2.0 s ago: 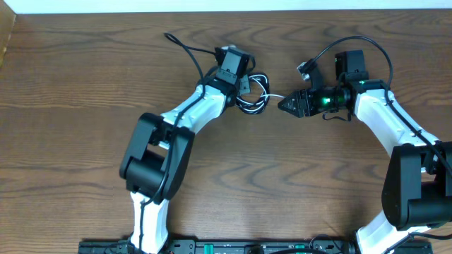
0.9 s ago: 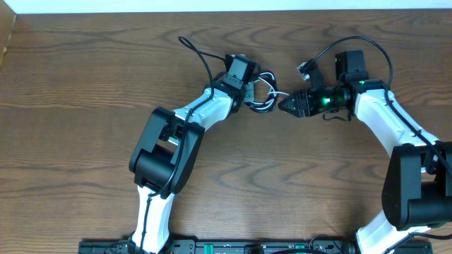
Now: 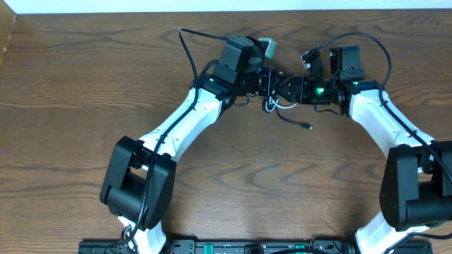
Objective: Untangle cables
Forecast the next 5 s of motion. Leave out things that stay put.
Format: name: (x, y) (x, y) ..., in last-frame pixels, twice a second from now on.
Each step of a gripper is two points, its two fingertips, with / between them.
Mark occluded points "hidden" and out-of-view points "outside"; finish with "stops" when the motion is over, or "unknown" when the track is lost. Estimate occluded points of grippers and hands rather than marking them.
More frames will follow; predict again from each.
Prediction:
white cable: (275, 97) (276, 92) (281, 72) (285, 95) (278, 106) (262, 111) (255, 113) (255, 113) (255, 113) (260, 108) (267, 102)
black cable: (275, 97) (276, 90) (285, 79) (289, 94) (278, 103) (260, 110) (254, 114) (254, 114) (254, 114) (260, 109) (267, 103)
robot's left gripper: (282, 78)/(283, 78) (285, 69)/(286, 69) (279, 46)/(280, 46) (248, 23)/(249, 23) (241, 61)/(242, 61) (241, 68)/(248, 67) (230, 85)/(242, 84) (234, 104)/(245, 101) (237, 103)/(242, 102) (240, 105)/(241, 104) (251, 85)/(253, 85)
robot's right gripper: (276, 90)/(287, 92) (277, 80)/(287, 84) (284, 82)/(284, 83) (294, 94)/(294, 94) (286, 98)/(287, 98) (294, 84)/(309, 82) (302, 85)/(318, 84) (302, 85)/(318, 84) (302, 86)/(319, 84) (301, 86)/(319, 85) (291, 83)/(310, 80)

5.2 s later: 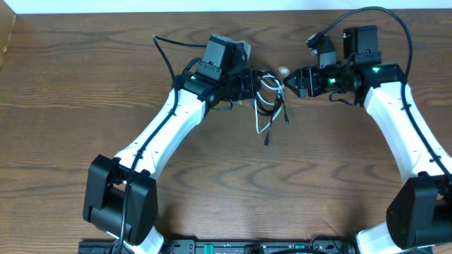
white cable: (269, 99) (269, 107) (272, 99) (289, 89) (297, 88) (295, 90) (293, 92) (291, 92) (290, 92) (288, 96) (282, 98)
black cable: (270, 101) (271, 105) (274, 99) (288, 97) (295, 99) (293, 99) (291, 99) (289, 99) (288, 99) (287, 101) (280, 98)
robot's left gripper: (260, 86)/(261, 86) (262, 87)/(263, 87) (256, 87)/(257, 87) (229, 62)/(230, 62) (237, 72)/(238, 72) (249, 77)/(272, 77) (275, 85)/(289, 86) (265, 87)/(282, 87) (267, 92)/(275, 92) (274, 96)/(275, 96) (286, 73)/(287, 73)
robot's right gripper: (283, 82)/(301, 76) (268, 91)/(284, 79) (284, 84)/(298, 82) (317, 96)/(331, 100) (311, 99)/(321, 101) (310, 100)/(312, 100) (306, 101)/(308, 101) stops

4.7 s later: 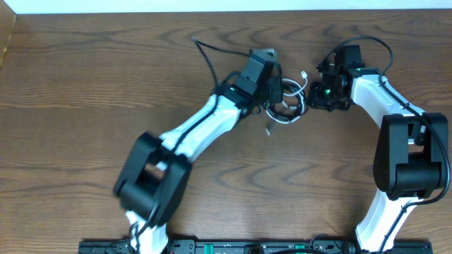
white cable: (287, 99) (279, 98) (274, 94) (270, 91) (266, 87) (265, 84) (264, 80) (263, 66) (240, 55) (240, 58) (232, 69)
black cable: (286, 102) (276, 96) (270, 95) (265, 94) (262, 94) (263, 96) (265, 98) (267, 97) (270, 102) stops
robot's left gripper: (280, 83)/(281, 83) (287, 71)/(288, 71) (288, 44)/(289, 45) (281, 47)/(281, 48) (280, 49)/(281, 50) (280, 46)/(281, 47) (276, 42)/(277, 43) (266, 13)/(267, 13) outside outside outside
robot's right gripper: (307, 101)/(311, 102) (299, 101)/(303, 102) (290, 88)/(300, 88) (300, 71)/(314, 71) (280, 76)/(293, 73) (269, 90)/(278, 93) (264, 89)/(271, 92) (260, 100)/(270, 103) (267, 110)/(278, 113) (272, 111)/(283, 115) (280, 115)/(291, 118)

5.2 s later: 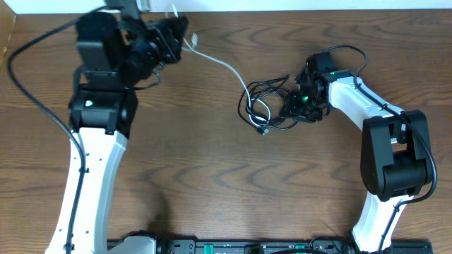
white cable: (227, 75) (239, 121) (243, 122) (244, 122) (248, 123) (252, 122) (254, 121) (257, 118) (259, 116) (260, 116) (264, 117)
black cable: (268, 105) (269, 107) (270, 107) (270, 107) (270, 106) (271, 105) (273, 104) (278, 102) (283, 103) stops
robot's left gripper: (186, 21)/(187, 20) (217, 64)/(244, 62) (217, 101)/(246, 98) (240, 129)/(263, 127) (243, 136)/(254, 130) (253, 130)/(261, 124) (256, 124)/(260, 121) (259, 120)/(260, 119) (270, 118)/(271, 118) (265, 109)/(272, 110) (252, 103)/(277, 104)
robot's right gripper: (281, 115)/(293, 118) (282, 116)/(293, 119) (281, 116)/(294, 119) (281, 116)/(294, 119) (281, 116)/(294, 119) (281, 116)/(295, 119) (281, 116)/(295, 119) (281, 116)/(295, 119) (280, 117)/(294, 118) (282, 118)/(294, 119) (290, 117)/(305, 118)

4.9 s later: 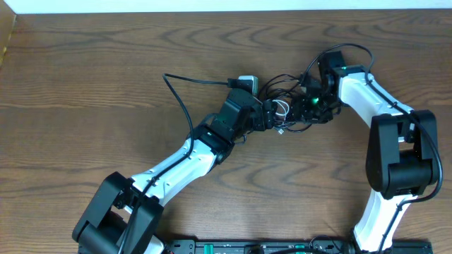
white cable: (263, 117) (265, 117) (266, 117) (267, 117) (263, 111) (260, 107) (248, 104) (238, 101) (228, 106) (222, 109) (226, 104)
black cable: (285, 104) (286, 104) (287, 104) (286, 104) (285, 104) (282, 111) (270, 116) (267, 119) (267, 121) (269, 120) (276, 115)
robot's left gripper: (253, 103)/(277, 104) (251, 107)/(275, 108) (258, 112)/(282, 114) (258, 109)/(279, 106) (266, 102)/(267, 102) (262, 78)/(263, 78) (242, 65)/(243, 65) (234, 66)/(235, 65) (206, 80)/(207, 79) (194, 89)/(194, 88) (191, 91)/(192, 90)
robot's right gripper: (288, 119)/(302, 120) (293, 101)/(309, 102) (293, 99)/(308, 100) (293, 99)/(310, 100) (293, 99)/(310, 100) (281, 97)/(298, 97) (269, 108)/(282, 104) (253, 125)/(261, 118) (249, 132)/(253, 126) (248, 130)/(252, 125) (255, 130)/(255, 130)

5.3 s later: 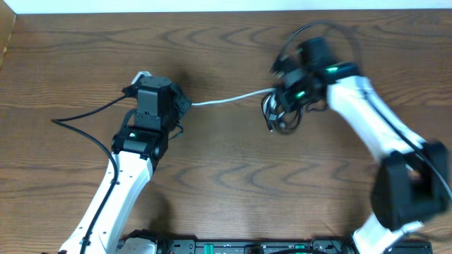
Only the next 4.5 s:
white cable: (228, 101) (242, 92) (245, 99) (244, 106) (247, 112) (247, 115) (247, 114) (237, 112) (223, 110) (210, 108)
black cable: (281, 113) (317, 94) (321, 99) (291, 108) (268, 114) (266, 114) (268, 115) (259, 108) (248, 100) (237, 91)
robot's left gripper: (178, 95)/(179, 95) (155, 102)/(156, 101) (159, 108)/(176, 95) (171, 102)/(198, 93) (177, 99)/(203, 90) (195, 91)/(221, 86) (246, 91)/(263, 95) (255, 96)/(267, 103) (265, 94)/(265, 95) (218, 77)/(220, 76)
robot's right gripper: (276, 100)/(276, 100) (332, 79)/(332, 79) (325, 82)/(325, 82) (292, 100)/(292, 100) (270, 106)/(270, 106) (270, 98)/(270, 98) (271, 98)/(271, 98) (272, 99)/(272, 99) (273, 101)/(273, 101) (276, 102)/(276, 102)

